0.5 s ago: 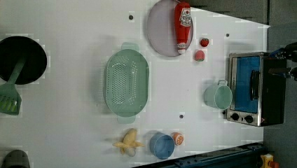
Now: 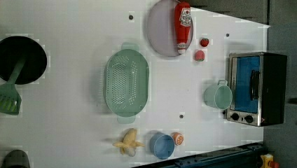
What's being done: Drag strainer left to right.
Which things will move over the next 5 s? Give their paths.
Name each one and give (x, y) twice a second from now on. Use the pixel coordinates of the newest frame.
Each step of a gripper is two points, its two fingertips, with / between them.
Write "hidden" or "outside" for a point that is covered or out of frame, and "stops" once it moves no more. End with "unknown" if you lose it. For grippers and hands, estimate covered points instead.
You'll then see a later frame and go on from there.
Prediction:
green oval strainer: (126, 83) (126, 83) (126, 83) (126, 83) (126, 83) (126, 84) (129, 91) (143, 90) (159, 87) (176, 83) (188, 82)
black two-finger gripper: outside outside outside (124, 96)/(132, 122) (119, 89)/(123, 112) (121, 88)/(126, 111) (131, 90)/(134, 111) (147, 85)/(149, 106) (162, 82)/(163, 102) (178, 79)/(179, 98) (190, 78)/(191, 97)

